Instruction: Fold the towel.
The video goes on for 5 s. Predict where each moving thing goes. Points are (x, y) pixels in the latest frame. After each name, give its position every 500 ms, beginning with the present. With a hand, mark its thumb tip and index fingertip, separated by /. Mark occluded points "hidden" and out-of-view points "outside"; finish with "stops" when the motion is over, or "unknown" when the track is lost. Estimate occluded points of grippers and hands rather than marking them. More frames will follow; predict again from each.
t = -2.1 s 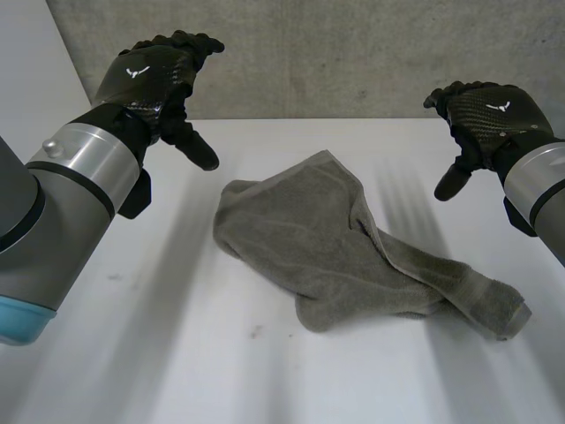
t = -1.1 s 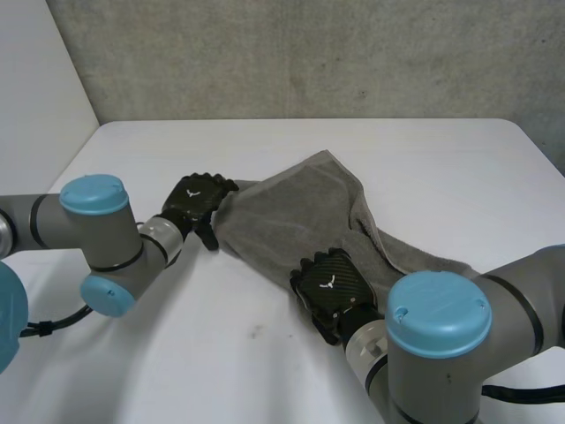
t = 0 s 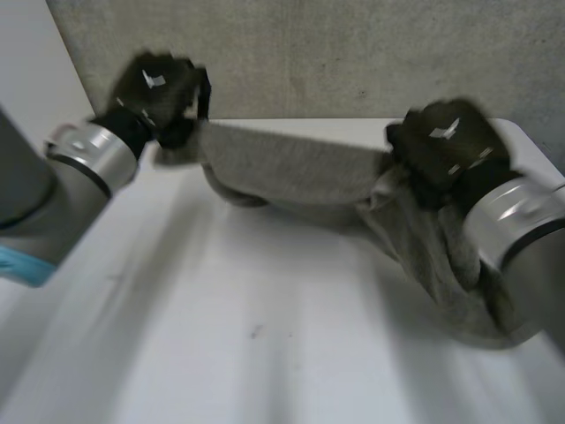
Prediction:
gray towel: (371, 208) (362, 181) (372, 166) (372, 215) (378, 236) (363, 247) (345, 191) (333, 102) (332, 127) (334, 172) (335, 216)
left robot hand: (187, 134)/(203, 117) (163, 89)/(179, 78) (164, 109)/(179, 99) (227, 232)/(237, 174) (283, 254)/(291, 182) (224, 204)/(233, 168) (180, 116)/(192, 102) (177, 22)/(191, 19) (195, 65)/(209, 55) (217, 135)/(231, 114) (238, 201)/(251, 171)
right robot hand: (419, 194)/(395, 157) (448, 126)/(427, 97) (411, 126)/(389, 105) (391, 227)/(367, 209) (371, 199)/(350, 176) (383, 201)/(362, 175) (406, 144)/(387, 119) (421, 43)/(405, 20) (409, 107)/(390, 72) (391, 203)/(368, 152) (374, 295)/(347, 229)

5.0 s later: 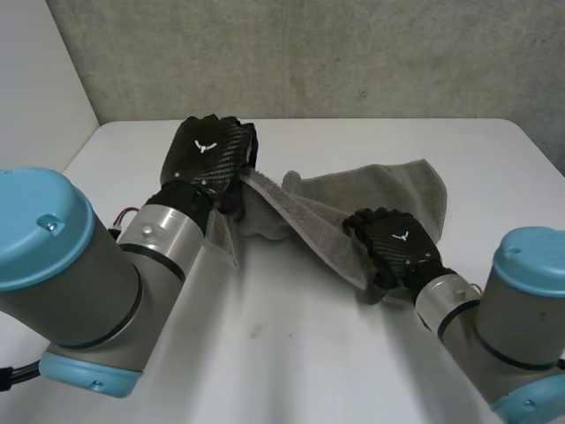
gray towel: (335, 216) (333, 216) (330, 216) (327, 216) (326, 207) (326, 182) (329, 171) (320, 174) (312, 192) (309, 213) (307, 216)
left robot hand: (238, 201)/(252, 171) (225, 190)/(236, 166) (216, 184)/(227, 163) (215, 188)/(225, 167) (203, 176)/(215, 153) (178, 137)/(193, 108) (189, 104)/(202, 76) (186, 157)/(198, 136) (172, 214)/(184, 194) (167, 229)/(179, 207) (162, 216)/(173, 195)
right robot hand: (374, 295)/(347, 230) (372, 286)/(356, 219) (381, 271)/(372, 216) (404, 254)/(400, 219) (432, 224)/(430, 190) (473, 156)/(458, 126) (469, 112)/(453, 87) (433, 172)/(412, 150) (431, 235)/(407, 208) (447, 257)/(427, 221) (448, 266)/(425, 228)

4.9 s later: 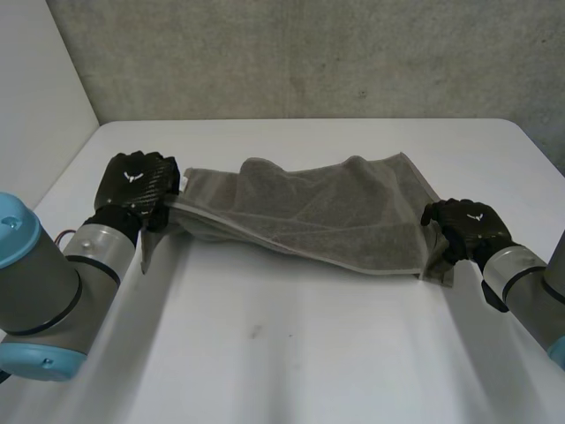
gray towel: (307, 216) (306, 219) (305, 220) (304, 218) (299, 215) (301, 217) (300, 217) (302, 219) (311, 226) (320, 234) (327, 243)
left robot hand: (162, 216)/(174, 195) (158, 212)/(169, 192) (160, 216)/(170, 196) (160, 216)/(171, 196) (161, 217)/(171, 197) (161, 218)/(172, 199) (162, 220)/(173, 201) (162, 231)/(174, 211) (164, 256)/(178, 234) (167, 281)/(181, 258) (163, 295)/(180, 270)
right robot hand: (448, 259)/(425, 223) (448, 296)/(426, 252) (439, 292)/(421, 251) (439, 273)/(422, 243) (441, 265)/(423, 242) (436, 274)/(418, 239) (430, 267)/(411, 232) (435, 259)/(417, 232) (464, 268)/(446, 244) (492, 277)/(474, 255) (515, 284)/(497, 263)

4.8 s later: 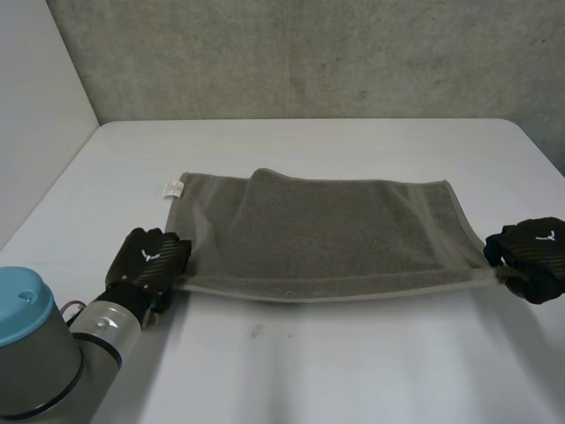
gray towel: (325, 238) (329, 250) (333, 261) (337, 272) (339, 254) (335, 248) (335, 248) (333, 248) (333, 250) (336, 255) (335, 258)
left robot hand: (168, 296)/(183, 272) (157, 293)/(175, 266) (145, 291)/(168, 260) (134, 288)/(161, 254) (187, 219)/(203, 196) (190, 213)/(207, 187) (180, 218)/(202, 146) (187, 242)/(208, 163) (190, 256)/(211, 173) stops
right robot hand: (509, 283)/(492, 262) (523, 286)/(504, 265) (536, 289)/(516, 267) (549, 291)/(528, 269) (495, 236)/(474, 219) (481, 224)/(467, 204) (498, 205)/(473, 141) (510, 245)/(490, 208) (478, 261)/(459, 237) (381, 240)/(356, 210) (326, 237)/(288, 198)

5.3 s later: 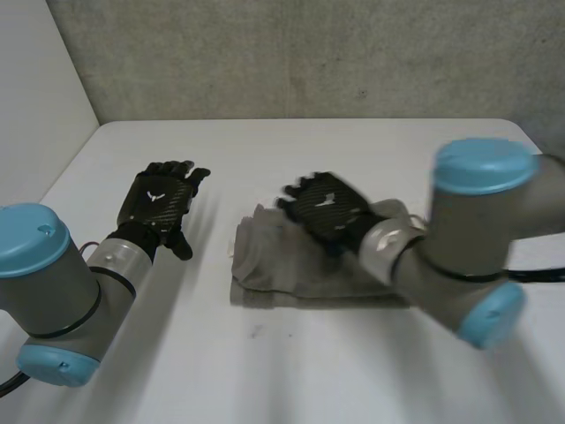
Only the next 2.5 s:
gray towel: (329, 257) (334, 259) (315, 260) (296, 260) (288, 262) (284, 263)
left robot hand: (186, 255)/(207, 172) (190, 259)/(212, 176) (216, 237)/(234, 151) (243, 215)/(256, 127) (245, 247)/(256, 167) (243, 284)/(251, 211)
right robot hand: (332, 251)/(280, 204) (433, 294)/(407, 261) (392, 270)/(365, 215) (352, 245)/(324, 169) (337, 257)/(308, 182) (329, 274)/(301, 205)

